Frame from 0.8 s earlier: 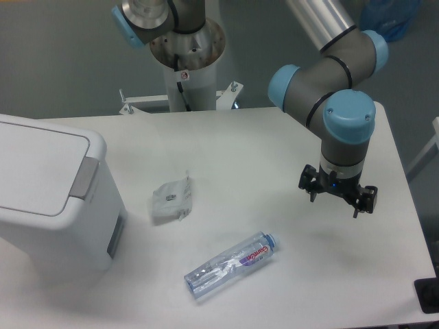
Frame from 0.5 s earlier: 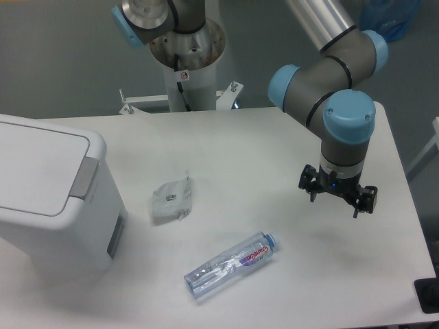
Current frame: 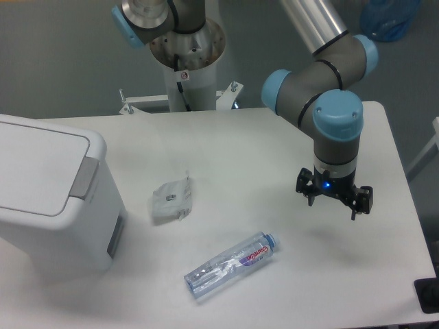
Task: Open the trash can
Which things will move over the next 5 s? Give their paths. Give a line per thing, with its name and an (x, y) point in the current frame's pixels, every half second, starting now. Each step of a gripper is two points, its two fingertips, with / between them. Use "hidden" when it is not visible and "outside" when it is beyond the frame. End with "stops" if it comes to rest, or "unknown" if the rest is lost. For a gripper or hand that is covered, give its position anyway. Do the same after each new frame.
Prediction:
gripper: (353, 216)/(314, 203) (338, 217)/(296, 210) (277, 223)/(233, 214) (189, 209)/(139, 192) (135, 199)/(84, 178) (137, 202)/(88, 182) (138, 204)/(89, 184) (139, 205)/(90, 185) (152, 204)/(102, 185) (269, 202)/(220, 191) (317, 195)/(271, 189)

